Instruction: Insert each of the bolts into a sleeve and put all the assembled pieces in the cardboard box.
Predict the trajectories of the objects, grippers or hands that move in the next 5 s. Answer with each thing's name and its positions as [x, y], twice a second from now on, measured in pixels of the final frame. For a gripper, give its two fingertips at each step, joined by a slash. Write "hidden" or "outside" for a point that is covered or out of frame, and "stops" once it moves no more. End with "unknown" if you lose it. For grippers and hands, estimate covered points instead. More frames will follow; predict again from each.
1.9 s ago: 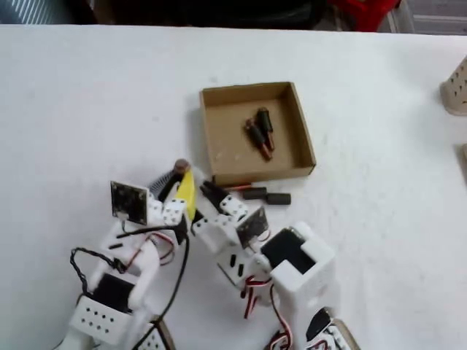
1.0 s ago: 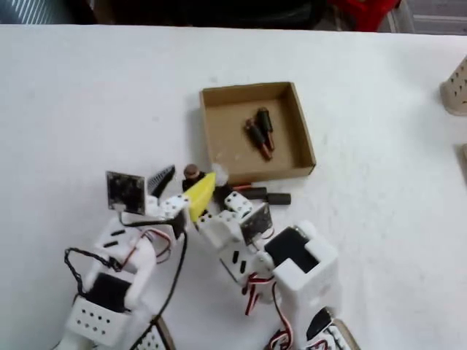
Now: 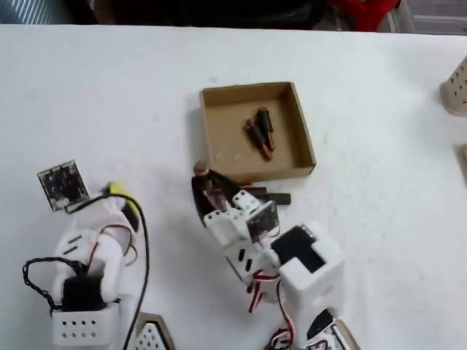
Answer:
copper-coloured bolt: [202, 176] [220, 168] [242, 172] [264, 176] [287, 179] [299, 174] [305, 153] [295, 139] [287, 136] stops
black sleeve: [202, 177] [220, 169] [242, 172] [264, 175] [287, 178] hidden hidden hidden [285, 129] stops
left gripper: [109, 187]/[113, 183] [119, 212]/[125, 211] stops
right gripper: [194, 177]/[209, 171] [212, 170]/[228, 165] [234, 173]/[251, 169] [256, 177]/[273, 174] [278, 180]/[295, 179] [291, 170]/[306, 168] [296, 147]/[312, 145] [286, 133]/[302, 131] [277, 129]/[296, 126] [280, 115]/[301, 112] [277, 140]/[297, 134]

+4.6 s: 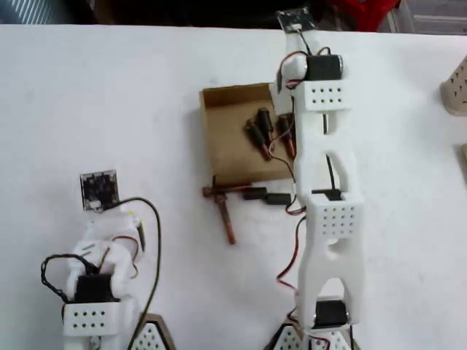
left gripper: [119, 212]/[125, 211] [119, 212]/[125, 211] [119, 212]/[125, 211] [119, 212]/[125, 211] [119, 212]/[125, 211] [119, 212]/[125, 211] [119, 212]/[125, 211] [119, 212]/[125, 211] [119, 212]/[125, 211] [120, 207]/[127, 205] [136, 192]/[144, 190]
right gripper: [281, 112]/[302, 109] [276, 147]/[296, 140] [271, 183]/[289, 172] [272, 205]/[285, 188] [276, 209]/[281, 187] [276, 209]/[278, 187] [276, 206]/[277, 191] [277, 203]/[282, 191] [294, 204]/[306, 196] [310, 211]/[324, 207] [314, 214]/[329, 211]

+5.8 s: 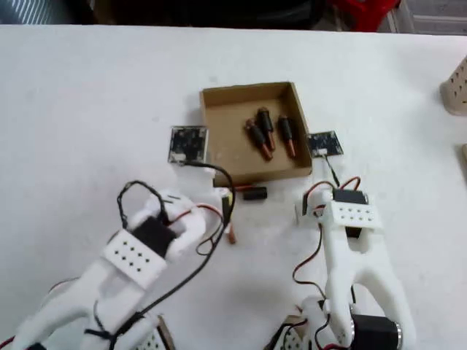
black sleeve: hidden hidden hidden hidden hidden hidden hidden [408, 166] [386, 163] [367, 155] [360, 153]
left gripper: [207, 206]/[225, 206] [210, 217]/[235, 217] [213, 214]/[239, 211] [213, 210]/[233, 208] [211, 213]/[221, 214] [204, 225]/[213, 227] [202, 227]/[212, 230] stops
right gripper: [315, 215]/[330, 212] [315, 215]/[330, 212] [315, 215]/[330, 212] [315, 216]/[330, 213] [322, 210]/[336, 208] [338, 194]/[353, 195] [367, 176]/[383, 181] [400, 159]/[417, 167] [379, 155]/[396, 162] [360, 148]/[378, 152] [354, 145]/[372, 149]

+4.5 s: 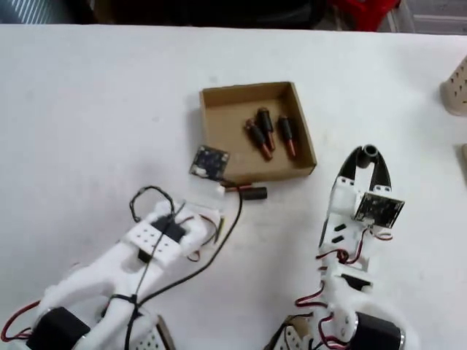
copper-coloured bolt: hidden hidden hidden hidden [188, 225] hidden hidden [166, 138] [181, 143] [198, 149] [203, 157]
black sleeve: [367, 155] [360, 153] [350, 152] [322, 152] [254, 171] [228, 183] [213, 192] [214, 196] [214, 197] [214, 197] hidden
left gripper: [201, 229]/[210, 231] [201, 229]/[210, 231] [201, 229]/[210, 231] [200, 230]/[209, 232] [186, 210]/[196, 211] [165, 194]/[175, 194] [154, 170]/[165, 169] [160, 137]/[172, 135] [176, 135]/[188, 135] [193, 141]/[207, 143] [198, 151]/[212, 153]
right gripper: [360, 148]/[378, 152] [354, 145]/[372, 149] [344, 144]/[361, 148] [314, 146]/[333, 148] [246, 167]/[263, 163] [219, 181]/[236, 174] [204, 191]/[220, 183] [204, 193]/[221, 187] stops

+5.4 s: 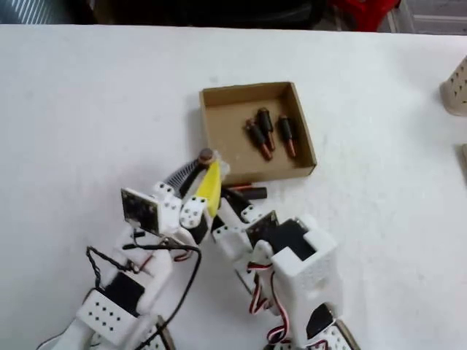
copper-coloured bolt: [206, 164] [204, 158] [199, 154] [203, 160] [205, 167] [207, 174] [209, 180] [212, 185] stops
left gripper: [201, 159]/[216, 161] [197, 152]/[212, 152] [192, 146]/[207, 146] [197, 152]/[211, 153] [199, 160]/[213, 161] [200, 167]/[214, 169] [201, 172]/[223, 177] [200, 169]/[234, 177] [188, 150]/[208, 152] [171, 145]/[176, 145] [153, 174]/[158, 174]
right gripper: [204, 194]/[221, 188] [204, 192]/[221, 186] [202, 184]/[220, 177] stops

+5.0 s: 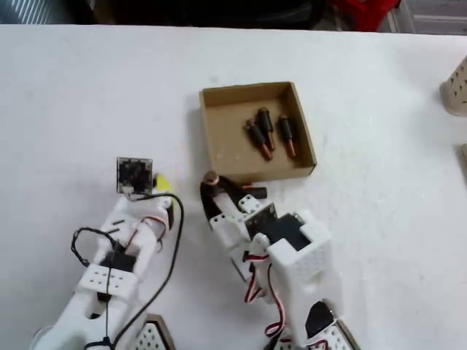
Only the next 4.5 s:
copper-coloured bolt: [212, 185] [212, 186] [222, 183] [233, 179] [259, 164] [278, 147] [282, 124] [281, 123] [280, 135] [272, 137]
black sleeve: [212, 187] [212, 188] [222, 185] [233, 182] [259, 166] [278, 147] hidden hidden [278, 129] [270, 129]
left gripper: [153, 174]/[158, 174] [146, 198]/[153, 197] [141, 211]/[147, 211] [135, 225]/[142, 225] stops
right gripper: [202, 184]/[220, 177] [202, 185]/[220, 178] [213, 182]/[231, 176] [223, 179]/[242, 173] [250, 162]/[268, 159] [269, 146]/[287, 144] [274, 122]/[290, 120] [273, 118]/[288, 116] [271, 128]/[286, 125] [262, 130]/[282, 126]

